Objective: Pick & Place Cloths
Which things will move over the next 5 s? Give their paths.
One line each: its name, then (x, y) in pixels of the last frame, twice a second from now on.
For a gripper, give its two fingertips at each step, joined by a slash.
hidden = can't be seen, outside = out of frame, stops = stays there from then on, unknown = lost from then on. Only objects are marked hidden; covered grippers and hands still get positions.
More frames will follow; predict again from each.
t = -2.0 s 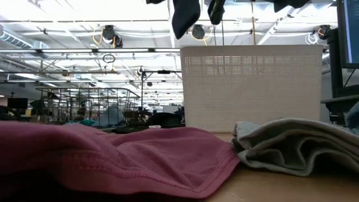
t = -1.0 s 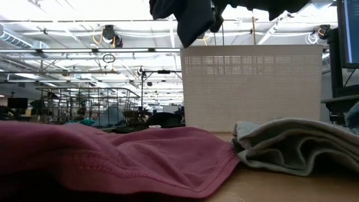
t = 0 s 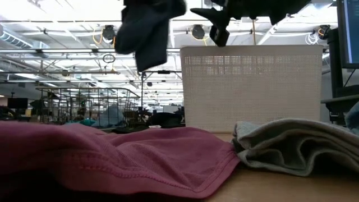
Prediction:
dark blue sock: (148, 31) (116, 31) (89, 39) (79, 59) (84, 76) (87, 94) (91, 100) (93, 113) stops
robot's left gripper: (165, 7)/(165, 7) (124, 12)/(124, 12) (103, 26)/(103, 26) (97, 47)/(97, 47) (106, 65)/(106, 65) (106, 86)/(106, 86) (108, 90)/(110, 90) (107, 76)/(114, 77) (121, 32)/(127, 26) (126, 0)/outside outside
robot's right gripper: (194, 1)/(192, 15) outside/(192, 10) outside outside outside outside outside outside outside outside outside

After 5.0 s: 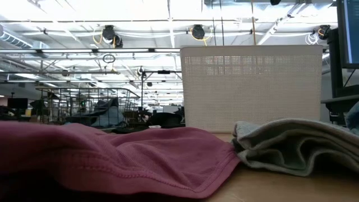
pink cloth: (113, 160) (113, 160) (113, 160) (113, 160) (113, 160) (113, 160) (113, 160) (112, 156) (110, 150) (153, 90) (212, 13)
robot's left gripper: outside outside outside outside (114, 54)/(152, 24) (128, 82)/(156, 65) (144, 117)/(163, 112) (134, 158)/(146, 165) (148, 145)/(149, 145) (173, 33)/(173, 32) outside

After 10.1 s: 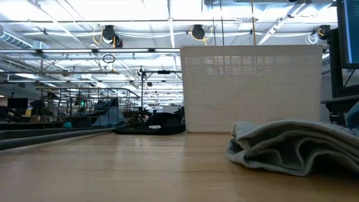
robot's left gripper: outside outside outside outside outside outside outside (166, 43)/(167, 42) (152, 73)/(153, 73) (145, 106)/(145, 106) (147, 124)/(147, 124)

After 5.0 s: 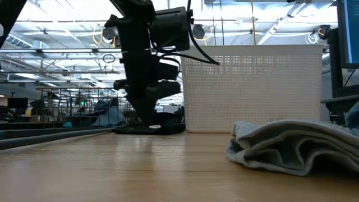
black sock with white label: (155, 125) (155, 125) (155, 125) (153, 126) (149, 127) (145, 127) (145, 125) (146, 122) (146, 120) (148, 66) (149, 27)
robot's left gripper: (147, 124)/(147, 124) (146, 131)/(147, 131) (148, 135)/(149, 135) (141, 140)/(154, 139) (135, 130)/(155, 124) (149, 96)/(169, 88) (149, 138)/(169, 136) (143, 149)/(153, 150) (148, 128)/(148, 128) (153, 31)/(153, 30) outside

